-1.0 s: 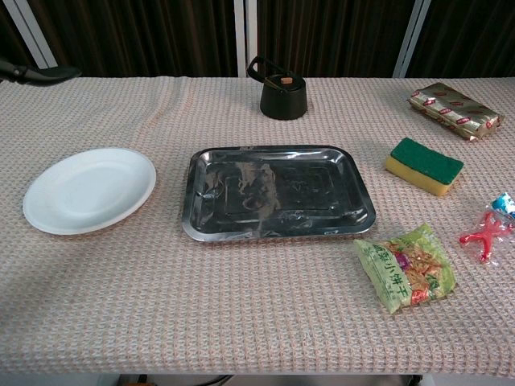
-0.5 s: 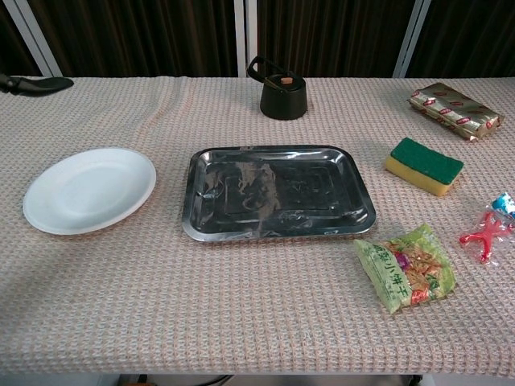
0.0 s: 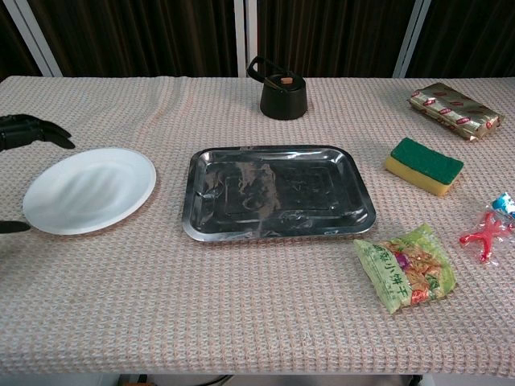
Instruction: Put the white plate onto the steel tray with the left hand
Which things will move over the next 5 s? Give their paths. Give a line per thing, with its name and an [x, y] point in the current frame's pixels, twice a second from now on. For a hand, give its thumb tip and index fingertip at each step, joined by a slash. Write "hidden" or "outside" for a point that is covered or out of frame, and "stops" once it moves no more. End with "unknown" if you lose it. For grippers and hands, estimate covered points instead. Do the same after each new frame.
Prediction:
white plate: [89, 191] [89, 191] [89, 186] [91, 178] [86, 165] [83, 136] [206, 124] [277, 173] [283, 176] [284, 187] [279, 189]
left robot hand: [31, 227]/[75, 147] [55, 236]/[91, 170] [62, 225]/[88, 187] [66, 208]/[72, 195] [63, 182]/[59, 177] [57, 152]/[51, 148] [171, 140]/[169, 133] [249, 183]/[248, 178] [253, 188]/[254, 182] [246, 207]/[272, 162] [234, 206]/[274, 137]

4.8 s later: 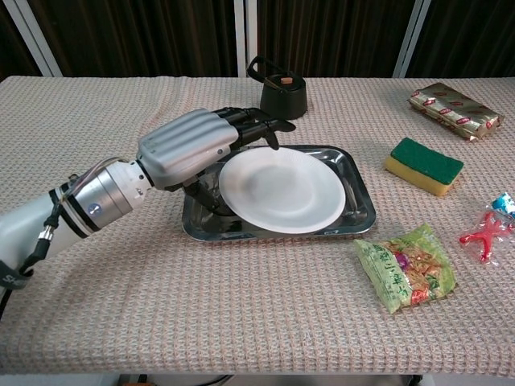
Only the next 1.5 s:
white plate: [282, 190] [273, 187] [268, 185] [268, 185]
left robot hand: [240, 212]/[277, 150] [224, 197]/[269, 118] [216, 188]/[273, 110] [199, 172]/[266, 99]

